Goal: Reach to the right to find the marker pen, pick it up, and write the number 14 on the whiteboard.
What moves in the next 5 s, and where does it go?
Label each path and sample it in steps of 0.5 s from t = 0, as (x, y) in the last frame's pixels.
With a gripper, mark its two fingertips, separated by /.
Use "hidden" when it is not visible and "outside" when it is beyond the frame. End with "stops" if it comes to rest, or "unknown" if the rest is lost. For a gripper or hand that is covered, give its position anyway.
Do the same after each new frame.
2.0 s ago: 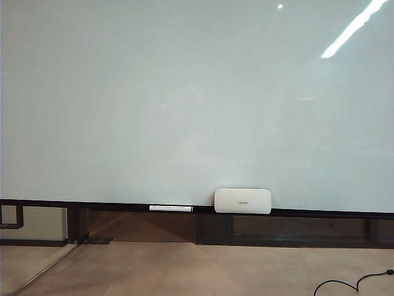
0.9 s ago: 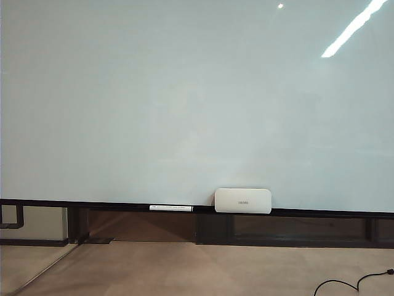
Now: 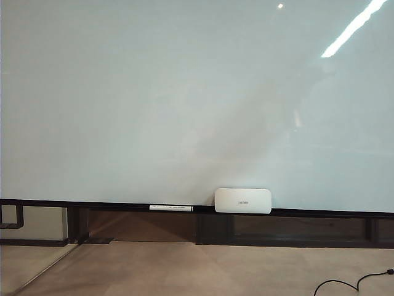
robot's left gripper: outside (3, 25)/(3, 25) (62, 25)/(62, 25) (71, 24)/(71, 24) (84, 32)/(84, 32) (90, 36)/(90, 36) (105, 46)/(105, 46) (121, 63)/(121, 63) (128, 56)/(128, 56) (129, 73)/(129, 73) (129, 87)/(129, 87)

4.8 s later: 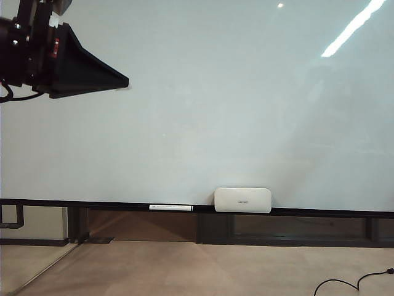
robot's left gripper: (129, 82)/(129, 82) (144, 87)/(144, 87) (145, 93)/(145, 93) (145, 94)/(145, 94) (144, 95)/(144, 95) (144, 95)/(144, 95) (144, 95)/(144, 95) (144, 95)/(144, 95) (145, 94)/(145, 94) (145, 92)/(145, 92) (145, 89)/(145, 89)

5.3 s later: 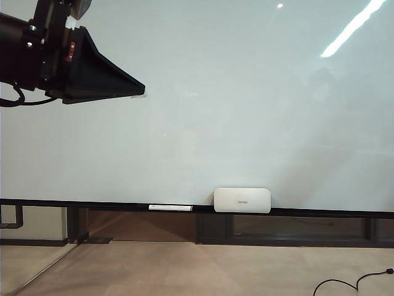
marker pen with black tip: hidden hidden hidden hidden (259, 4) (241, 4) (233, 1) (230, 2) (225, 1) stops
robot's left gripper: (146, 89)/(146, 89) (150, 78)/(150, 78) (79, 6)/(79, 6) outside outside outside stops
robot's right gripper: outside outside outside outside (276, 10)/(281, 12) (238, 11)/(242, 13) (236, 5)/(240, 6) (235, 4)/(239, 5) (228, 5)/(232, 6) (228, 5)/(232, 6) (229, 12)/(234, 12)

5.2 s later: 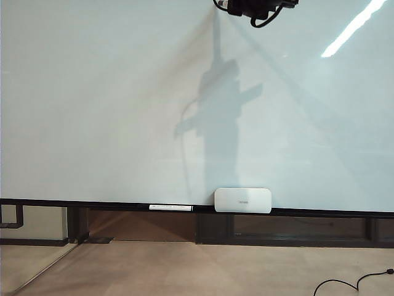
marker pen with black tip: (227, 4) (224, 10) (223, 35) (222, 56) (223, 35) (227, 10) hidden hidden hidden (241, 4) (240, 7)
robot's right gripper: (228, 8)/(232, 9) (226, 15)/(230, 16) (226, 44)/(230, 44) (226, 67)/(231, 68) (214, 22)/(218, 22) (229, 14)/(234, 14) (237, 3)/(241, 3) (244, 4)/(249, 3) (244, 4)/(249, 3) (245, 6)/(250, 6) (244, 13)/(249, 12)

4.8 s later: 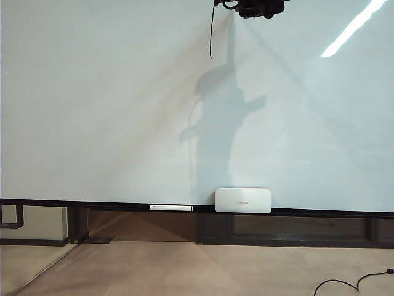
marker pen with black tip: (239, 9) (241, 4) (242, 19) (242, 29) (254, 31) (268, 23) hidden hidden hidden hidden hidden
robot's right gripper: (244, 16)/(248, 15) (245, 10)/(250, 10) (248, 28)/(253, 28) (248, 38)/(253, 38) (263, 44)/(267, 43) (274, 32)/(279, 31) outside (264, 4)/(269, 4) (268, 8)/(273, 8) (275, 10)/(280, 9) (271, 17)/(276, 17)

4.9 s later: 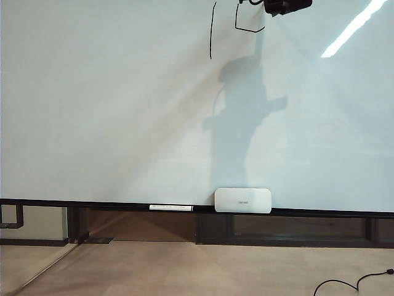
marker pen with black tip: hidden (264, 38) (260, 55) hidden hidden hidden hidden hidden hidden hidden hidden
robot's right gripper: (272, 14)/(276, 13) (271, 45)/(276, 45) (268, 74)/(273, 73) (279, 31)/(284, 30) outside outside outside outside outside outside outside

